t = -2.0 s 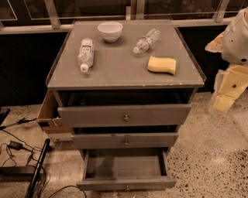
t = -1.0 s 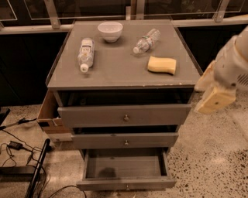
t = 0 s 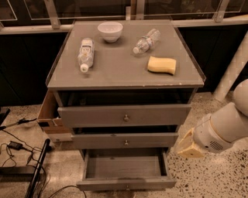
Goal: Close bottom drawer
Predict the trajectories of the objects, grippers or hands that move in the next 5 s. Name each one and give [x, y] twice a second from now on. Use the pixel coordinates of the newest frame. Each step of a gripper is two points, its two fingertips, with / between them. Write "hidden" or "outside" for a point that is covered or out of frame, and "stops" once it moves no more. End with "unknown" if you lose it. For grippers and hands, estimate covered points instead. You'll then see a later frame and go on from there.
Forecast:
robot gripper with yellow fingers: [176, 149]/[178, 154] [175, 164]/[177, 169] [175, 179]/[176, 185] [171, 190]/[173, 196] [170, 192]/[172, 196] [166, 192]/[168, 196] [158, 191]/[160, 196] [154, 194]/[156, 196] [152, 195]/[154, 196] [151, 193]/[153, 196] [150, 192]/[152, 196]

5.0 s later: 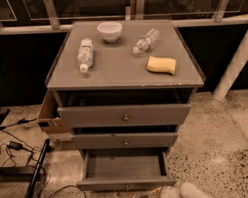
gray drawer with metal knob: [126, 169] [126, 169] [126, 169] [126, 169] [126, 169] [126, 165] [126, 161] [126, 158] [126, 155] stops
robot gripper with yellow fingers: [150, 192]/[152, 196] [149, 192]/[151, 196] [148, 191]/[150, 196] [147, 190]/[148, 194] [145, 186]/[145, 190] [144, 179]/[144, 183] [144, 172]/[144, 175] [142, 166]/[143, 169] [141, 160]/[141, 163] [140, 157]/[140, 160] [139, 160]/[139, 163]

